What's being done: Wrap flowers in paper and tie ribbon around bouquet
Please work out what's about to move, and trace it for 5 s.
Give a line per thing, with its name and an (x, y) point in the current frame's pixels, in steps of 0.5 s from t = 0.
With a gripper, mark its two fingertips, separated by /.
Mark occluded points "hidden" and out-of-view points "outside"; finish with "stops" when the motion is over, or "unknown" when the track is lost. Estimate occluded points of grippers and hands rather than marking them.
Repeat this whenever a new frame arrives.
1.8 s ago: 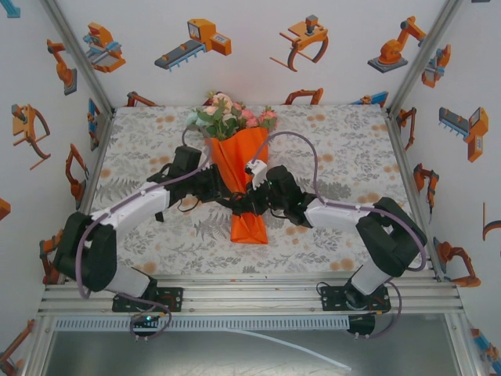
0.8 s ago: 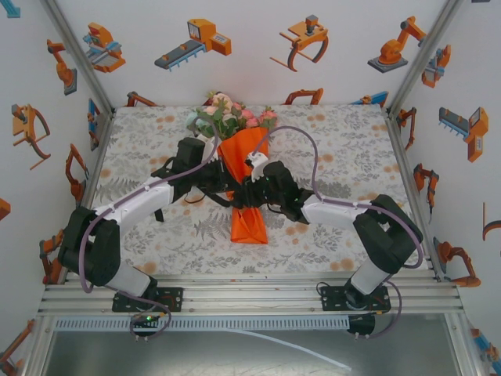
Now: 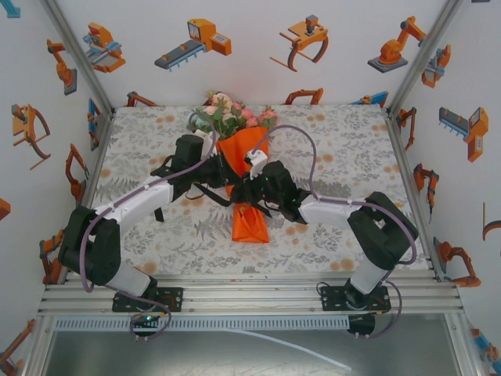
robot's left gripper: (237, 169)/(240, 168) (221, 168)/(231, 166) (229, 176)/(235, 173) (232, 182)/(238, 179) (233, 181)/(238, 178) (235, 182)/(235, 182) (232, 183)/(232, 183) (234, 183)/(234, 183) (232, 181)/(232, 181) (233, 179)/(234, 179) (237, 175)/(243, 175)
robot's right gripper: (235, 179)/(238, 178) (235, 177)/(235, 177) (235, 182)/(235, 182) (237, 187)/(237, 187) (237, 186)/(237, 186) (238, 191)/(244, 186) (244, 192)/(250, 186) (235, 173)/(242, 171) (246, 185)/(246, 185) (267, 186)/(275, 186) (256, 195)/(259, 195)

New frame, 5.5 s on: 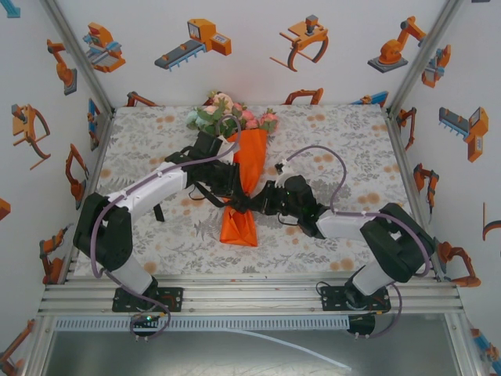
robot's left gripper: (239, 185)/(246, 185) (242, 185)/(250, 185) (246, 187)/(247, 187) (244, 186)/(244, 186) (241, 182)/(241, 182) (236, 178)/(236, 178) (241, 178)/(241, 178) stops
robot's right gripper: (253, 190)/(255, 190) (251, 187)/(252, 187) (251, 186)/(253, 187) (253, 184)/(261, 185) (257, 186)/(257, 186) (254, 195)/(263, 197) (245, 175)/(253, 172) (243, 177)/(246, 174) (243, 178)/(247, 174) (243, 184)/(248, 174) (239, 188)/(241, 176)

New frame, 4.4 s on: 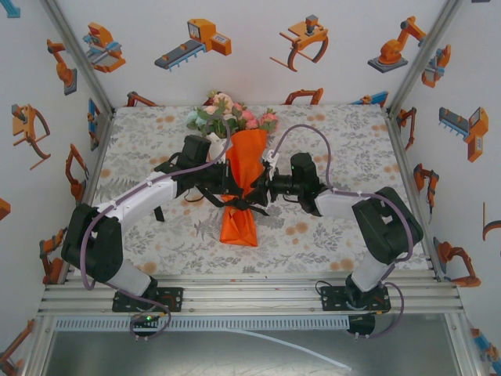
black ribbon: (209, 193) (209, 192) (209, 192) (208, 193) (210, 200) (210, 197) (211, 197) (212, 199) (213, 201) (219, 205) (226, 209)
robot's left gripper: (241, 179)/(241, 179) (240, 180)/(240, 180) (240, 180)/(240, 180) (221, 166)/(232, 168) (223, 188)/(230, 187) (229, 187)/(238, 187) (233, 186)/(242, 187) (238, 188)/(239, 188) (224, 181)/(224, 181) (193, 197)/(193, 197) (183, 202)/(183, 202)
robot's right gripper: (244, 186)/(249, 177) (239, 186)/(242, 175) (237, 184)/(237, 182) (239, 174)/(239, 174) (236, 177)/(236, 177) (238, 177)/(238, 177) (238, 178)/(238, 178) (239, 178)/(239, 178) (259, 177)/(259, 177) (282, 185)/(282, 185) (297, 191)/(297, 191)

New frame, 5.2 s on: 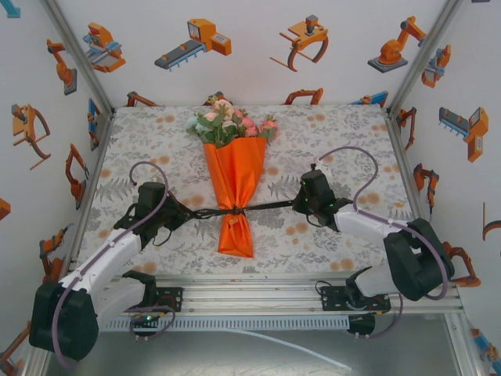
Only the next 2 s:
robot's left gripper: (182, 204)/(182, 204) (184, 205)/(184, 205) (138, 183)/(161, 173) (116, 195)/(141, 183) (137, 179)/(163, 175)
robot's right gripper: (302, 192)/(302, 192) (305, 195)/(305, 195) (324, 166)/(341, 172) (354, 174)/(374, 180) (344, 178)/(370, 183)

